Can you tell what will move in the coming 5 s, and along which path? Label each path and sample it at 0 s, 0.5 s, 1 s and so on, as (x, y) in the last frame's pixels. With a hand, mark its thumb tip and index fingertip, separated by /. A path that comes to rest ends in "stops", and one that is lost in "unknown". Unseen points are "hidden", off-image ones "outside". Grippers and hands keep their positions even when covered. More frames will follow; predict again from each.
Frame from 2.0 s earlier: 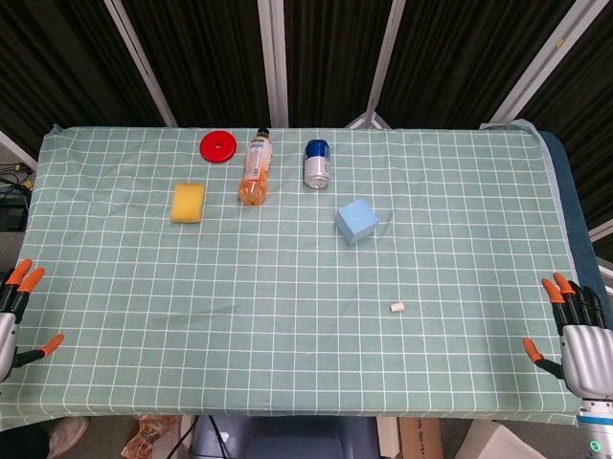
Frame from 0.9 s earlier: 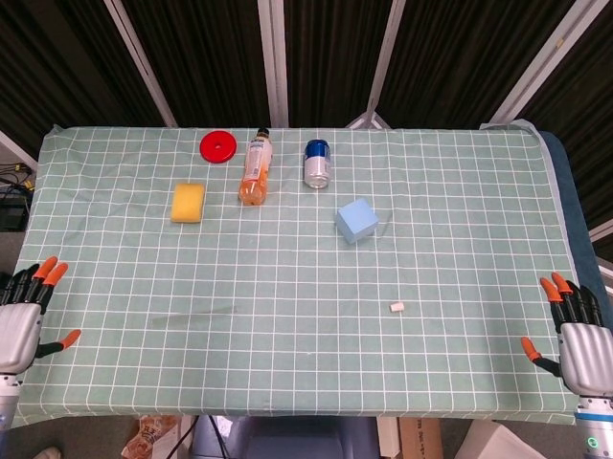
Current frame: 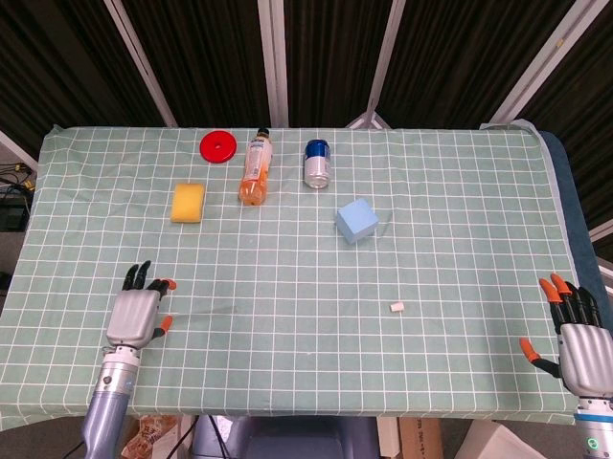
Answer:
clear glass test tube: (194, 315) (194, 315) (194, 315) (194, 315) (194, 315) (195, 313) (193, 299) (199, 279) (206, 261) (208, 250) (217, 251)
left robot hand: (170, 317)/(175, 286) (191, 325)/(196, 300) (195, 325)/(198, 306) (195, 325)/(198, 308) (194, 323)/(198, 309) (196, 321)/(199, 310) (195, 310)/(198, 296) (197, 291)/(203, 278) (200, 271)/(208, 257) (204, 259)/(211, 247) (214, 260)/(222, 248)
right robot hand: (522, 339)/(541, 279) (521, 339)/(539, 279) (520, 339)/(539, 279) (520, 339)/(539, 279) (519, 339)/(538, 279) (519, 338)/(539, 278) (519, 338)/(539, 278) (512, 334)/(531, 273) (485, 320)/(482, 281) (439, 312)/(436, 292) (415, 318)/(412, 302)

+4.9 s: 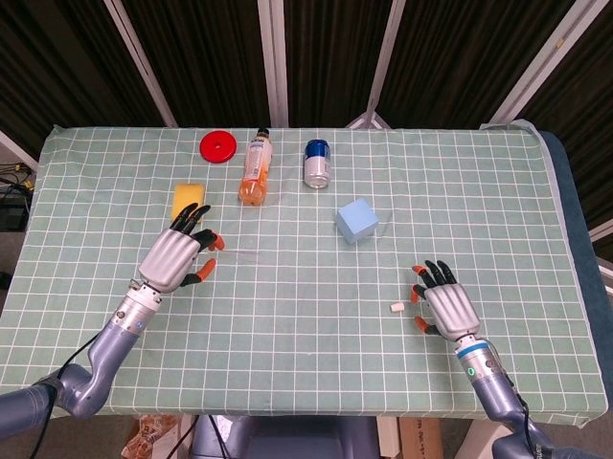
clear glass test tube: (216, 251) (221, 252) (221, 251) (220, 251) (219, 251) (224, 252) (243, 252) (271, 250) (281, 246) (284, 246) (289, 250)
small white stopper: (397, 307) (397, 307) (397, 307) (397, 307) (397, 307) (400, 303) (402, 276) (393, 246) (368, 237) (358, 238) (348, 239)
left robot hand: (214, 260)/(221, 248) (217, 261)/(225, 250) (216, 260)/(225, 249) (215, 259)/(224, 247) (215, 259)/(222, 247) (219, 261)/(227, 250) (241, 261)/(248, 249) (272, 258)/(278, 247) (282, 254)/(287, 242) (286, 255)/(290, 243) (291, 258)/(295, 246)
right robot hand: (417, 318)/(414, 302) (409, 317)/(405, 302) (408, 316)/(403, 299) (405, 316)/(401, 300) (402, 314)/(401, 302) (404, 308)/(404, 298) (405, 282)/(407, 270) (397, 252)/(397, 240) (374, 243)/(367, 228) (364, 245)/(356, 230) (354, 246)/(345, 230)

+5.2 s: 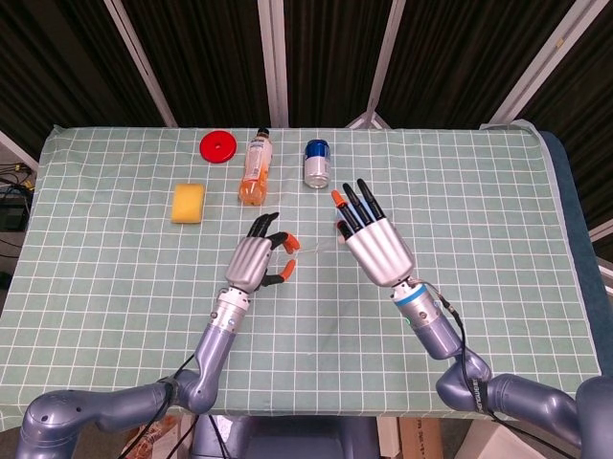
clear glass test tube: (291, 252) (289, 251) (291, 251) (291, 253) (292, 255) (294, 255) (296, 256) (298, 256) (297, 256) (287, 252) (269, 254)
small white stopper: (345, 239) (341, 242) (339, 243) (338, 245) (338, 245) (339, 244) (337, 248) hidden hidden hidden (311, 251)
left robot hand: (293, 260)/(298, 249) (289, 258)/(294, 246) (292, 260)/(296, 248) (292, 261)/(296, 249) (293, 263)/(297, 251) (295, 264)/(300, 251) (297, 264)/(302, 251) (299, 264)/(304, 252) (299, 263)/(304, 251) (289, 259)/(294, 247) (271, 261)/(276, 249)
right robot hand: (351, 246)/(341, 229) (347, 249)/(337, 233) (345, 249)/(335, 233) (343, 251)/(332, 235) (344, 251)/(332, 235) (345, 251)/(334, 233) (342, 254)/(330, 238) (338, 257)/(327, 241) (339, 260)/(318, 232) (351, 259)/(318, 211) (368, 253)/(335, 200)

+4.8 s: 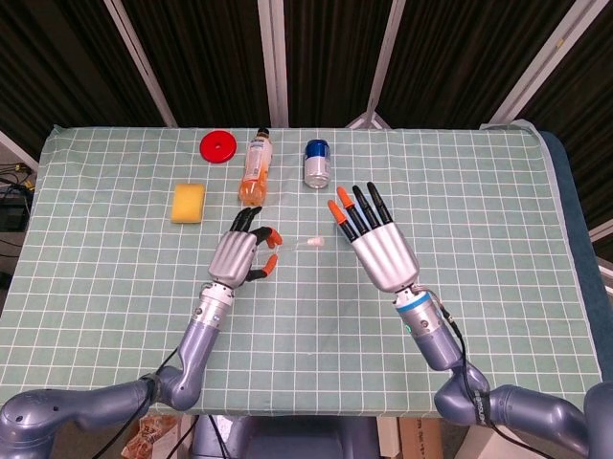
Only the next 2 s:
clear glass test tube: (274, 248) (262, 264) (258, 271) (256, 277) (256, 277)
small white stopper: (316, 242) (304, 264) (302, 272) (300, 277) (300, 277)
left robot hand: (276, 255)/(281, 243) (263, 270)/(269, 259) (260, 277)/(265, 266) (242, 277)/(250, 230) (141, 291)/(131, 226)
right robot hand: (364, 253)/(330, 202) (374, 253)/(341, 196) (380, 254)/(347, 196) (380, 254)/(364, 206) (466, 310)/(475, 251)

